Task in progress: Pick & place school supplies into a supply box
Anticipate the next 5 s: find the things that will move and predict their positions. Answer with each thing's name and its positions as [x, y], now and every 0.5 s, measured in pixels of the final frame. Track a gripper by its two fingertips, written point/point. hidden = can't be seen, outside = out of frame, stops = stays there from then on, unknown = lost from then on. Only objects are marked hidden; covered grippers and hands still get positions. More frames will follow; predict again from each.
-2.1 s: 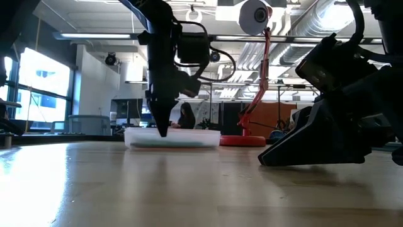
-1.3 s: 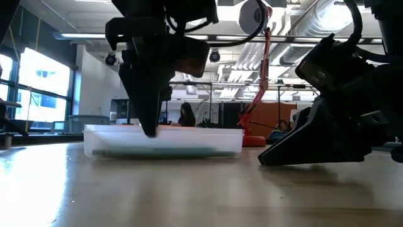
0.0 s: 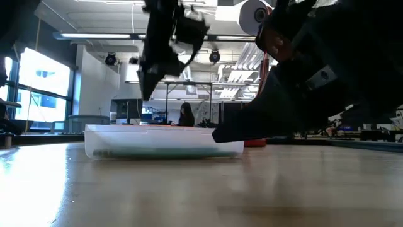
translucent supply box with orange lid: [164, 141] [164, 141] [167, 135] [171, 128] [174, 127] [175, 132] [175, 132] [180, 133] stops
robot's left gripper: [145, 99]/[146, 99] [135, 141]/[135, 141] [149, 133]/[149, 133] [162, 105]/[163, 105] [160, 77]/[160, 77] [167, 43]/[167, 43] [150, 63]/[151, 63] [157, 117]/[157, 117] outside outside outside
robot's right gripper: [213, 136]/[213, 136] [218, 158]/[218, 158] [214, 159]/[214, 159] [216, 162]/[216, 162] [217, 163]/[217, 163] [219, 163]/[219, 163] [211, 53]/[211, 53] [216, 114]/[216, 114] outside outside outside

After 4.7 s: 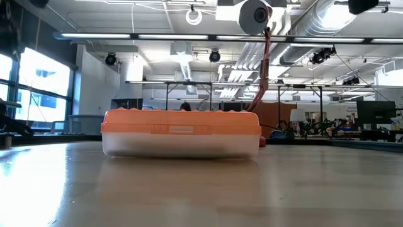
robot's left gripper: outside outside [79, 10]/[76, 8] [98, 47]/[96, 46] [91, 49]/[89, 47] stops
robot's right gripper: outside outside outside outside [367, 6]/[367, 6] [335, 45]/[335, 45] [323, 56]/[323, 56] stops

